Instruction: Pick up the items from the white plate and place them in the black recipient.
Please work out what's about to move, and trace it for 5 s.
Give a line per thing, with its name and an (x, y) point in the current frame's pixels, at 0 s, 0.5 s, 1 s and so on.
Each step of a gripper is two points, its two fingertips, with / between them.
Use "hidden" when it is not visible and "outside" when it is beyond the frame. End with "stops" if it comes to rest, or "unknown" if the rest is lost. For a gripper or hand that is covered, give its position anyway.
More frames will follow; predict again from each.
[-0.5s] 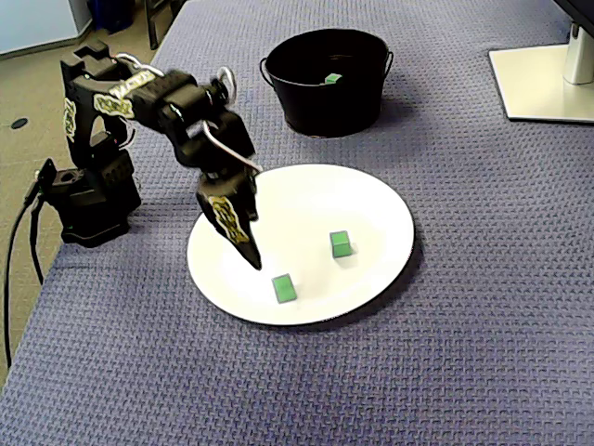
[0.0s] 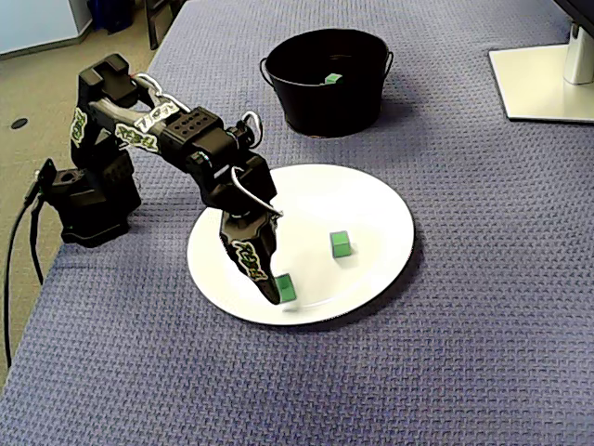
small green cube: (284, 288) (280, 288) (276, 288) (282, 91) hidden (337, 65) hidden hidden hidden hidden hidden
small green cube: (341, 243) (341, 243) (341, 243) (341, 243) (341, 243) (341, 243) (341, 243) (341, 243) (341, 243) (339, 243) (326, 230)
gripper: (282, 305)/(293, 266) (294, 315)/(302, 288) (287, 308)/(288, 305) (285, 128)/(288, 124) outside (334, 49)/(336, 43) (339, 49)/(363, 9) (306, 172)/(355, 160) (303, 237)/(354, 238) (312, 254)/(347, 253) (316, 252)/(319, 252)

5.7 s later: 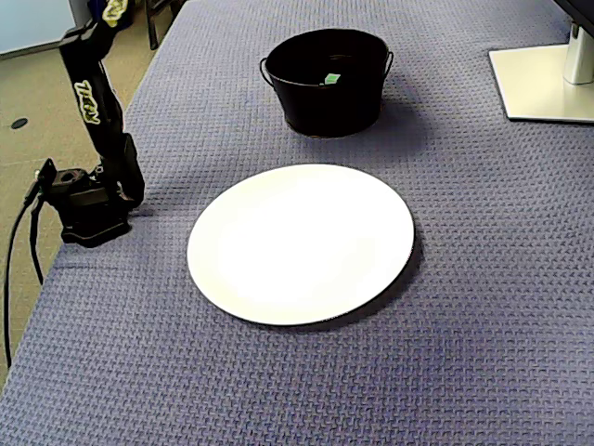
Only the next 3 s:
gripper: outside (323, 61)/(323, 59) (308, 6)/outside (240, 54)/(242, 47) (229, 195)/(230, 192) (188, 211)/(188, 211) (188, 205)/(189, 201)

